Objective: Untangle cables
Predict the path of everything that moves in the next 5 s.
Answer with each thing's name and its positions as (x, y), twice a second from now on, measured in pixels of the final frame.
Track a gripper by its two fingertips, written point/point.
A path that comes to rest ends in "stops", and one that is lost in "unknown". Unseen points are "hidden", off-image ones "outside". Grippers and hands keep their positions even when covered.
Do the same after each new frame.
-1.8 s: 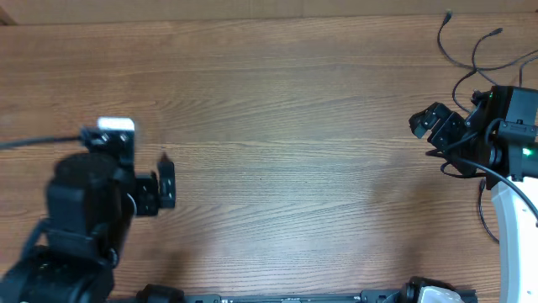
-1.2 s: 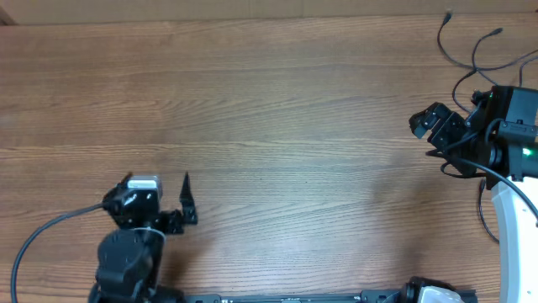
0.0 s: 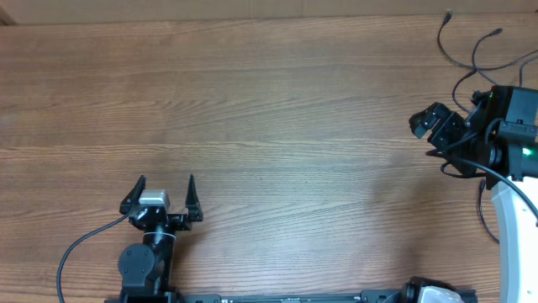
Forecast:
robot's right gripper: (412, 121)/(445, 148) (412, 121)/(445, 148) (412, 121)/(445, 148) (412, 121)/(445, 148) (413, 121)/(445, 148) (420, 102)/(454, 125) (398, 126)/(432, 135) (390, 155)/(426, 154) (389, 164)/(427, 162) (388, 168)/(426, 168) (389, 168)/(428, 168)

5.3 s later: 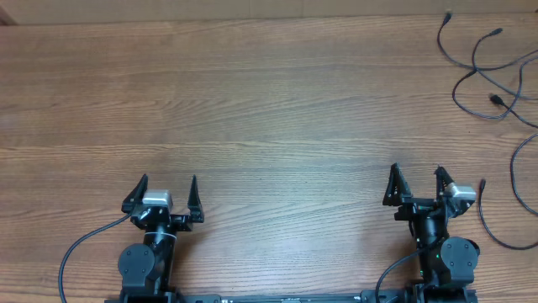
robot's right gripper: (396, 166)/(437, 169) (378, 173)/(424, 164) stops

